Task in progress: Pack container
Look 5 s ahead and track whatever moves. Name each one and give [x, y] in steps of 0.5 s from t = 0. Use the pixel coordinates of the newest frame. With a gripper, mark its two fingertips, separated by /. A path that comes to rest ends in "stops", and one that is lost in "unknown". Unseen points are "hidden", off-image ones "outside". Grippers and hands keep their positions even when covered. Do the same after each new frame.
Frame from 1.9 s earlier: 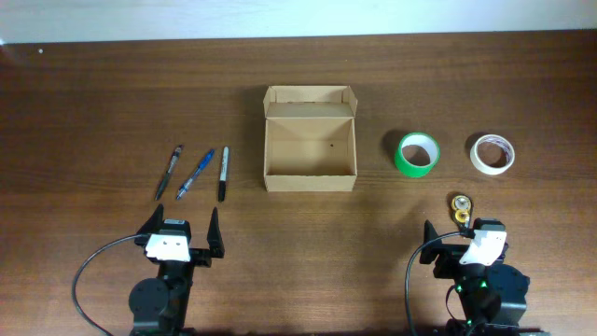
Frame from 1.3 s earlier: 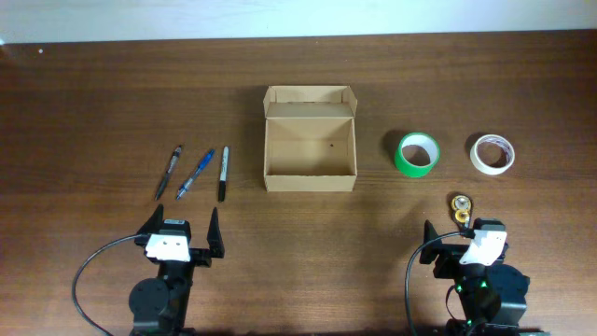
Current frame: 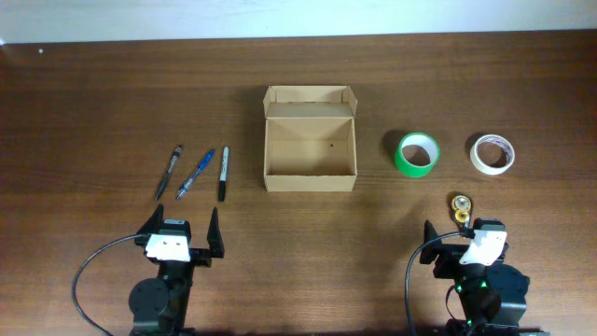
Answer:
green tape roll: [417, 155] [417, 155] [417, 155] [417, 155] [417, 155] [417, 156] [419, 164] [414, 114] [326, 103] [299, 137] [292, 150]
robot's left gripper: [164, 207]/[214, 209] [165, 207]/[215, 210] [144, 209]/[199, 209] [124, 133]/[173, 131] [117, 143]/[162, 137] stops
robot's right gripper: [429, 223]/[475, 224] [416, 219]/[460, 213] [422, 193]/[467, 185] [440, 103]/[483, 105] [436, 120]/[470, 131] [427, 146]/[452, 155] [429, 175]/[437, 178] [443, 135]/[444, 135] [349, 94]/[349, 94] [314, 130]/[315, 130] [305, 146]/[305, 146]

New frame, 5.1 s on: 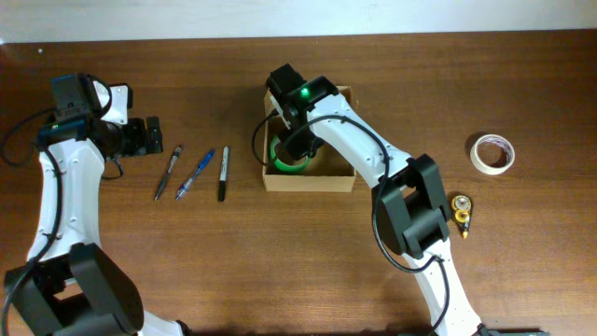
white tape roll: [492, 154] [492, 154] [492, 154] [492, 154] [491, 156] [487, 161] [456, 144] [359, 83] [300, 133] [293, 151] [296, 153]
robot's right gripper: [305, 148]/[305, 147] [304, 152]/[313, 146] [412, 49]/[438, 44] [518, 125]/[538, 139] [505, 163]/[522, 179] [498, 176]/[508, 185] [488, 158]/[488, 158] [359, 73]/[359, 73] [316, 122]/[317, 122] [307, 141]/[309, 140] [311, 119]/[328, 107]

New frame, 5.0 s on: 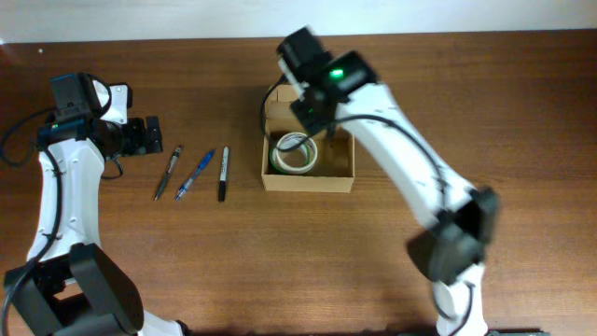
yellow correction tape dispenser: hidden [462, 214] [462, 214] [462, 214] [462, 214] [459, 212] [462, 198] [468, 113] [323, 101] [321, 121] [322, 130]
robot's right gripper: [311, 119]/[328, 107] [490, 122]/[538, 122] [451, 181]/[493, 182] [450, 203]/[490, 209] [446, 211]/[475, 217] [450, 211]/[467, 214] [453, 195]/[467, 198] [454, 112]/[470, 113] [327, 106]/[338, 96] [304, 136]/[311, 128] [302, 146]/[308, 139]

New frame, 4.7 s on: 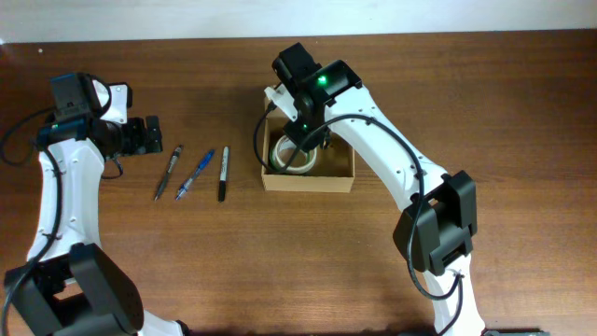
yellow correction tape dispenser: [320, 129] [324, 131] [327, 133] [331, 137] [335, 144] [340, 150] [337, 161] stops
robot's left gripper: [115, 142]/[161, 136] [115, 142]/[161, 136] [115, 142]/[161, 136] [115, 142]/[161, 136] [115, 142]/[161, 136] [115, 142]/[161, 136] [115, 142]/[161, 136] [115, 142]/[161, 136] [120, 147]/[165, 140] [76, 108]/[134, 110] [126, 135]/[167, 141]
robot's right gripper: [303, 140]/[310, 132] [306, 157]/[312, 150] [308, 154]/[316, 146] [316, 139]/[328, 136] [329, 138]/[341, 139] [334, 149]/[348, 151] [322, 125]/[346, 125] [419, 36]/[460, 38] [554, 86]/outside [507, 139]/[549, 168] [505, 142]/[547, 171]

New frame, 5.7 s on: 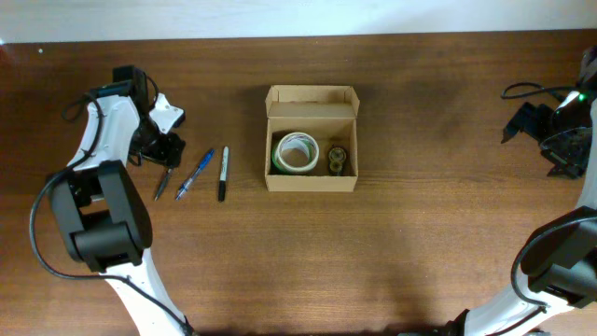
dark grey pen: [168, 173] [167, 172] [165, 170] [149, 112] hidden hidden [306, 162] hidden hidden hidden hidden
robot's left gripper: [152, 155]/[179, 164] [159, 165]/[182, 173] [170, 167]/[170, 167] [149, 100]/[149, 101] [259, 103]/[259, 103] [315, 144]/[315, 144] [317, 162]/[317, 163] [315, 169]/[316, 173] [313, 143]/[315, 161] [185, 91]/[212, 111] [175, 152]/[203, 163]

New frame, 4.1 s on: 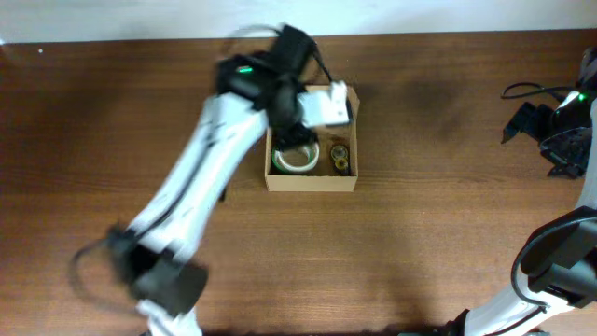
blue pen: hidden hidden [195, 174] [195, 171] [196, 166] [207, 97] [288, 117] [316, 151] hidden hidden hidden
robot's left gripper: [307, 124]/[312, 148] [175, 115]/[204, 129] [178, 157]/[204, 168] [186, 168]/[206, 180] [197, 175]/[197, 175] [205, 85]/[205, 86] [308, 120]/[308, 120] [320, 155]/[320, 155] [316, 169]/[316, 169] [309, 138]/[313, 155] [180, 100]/[201, 113]

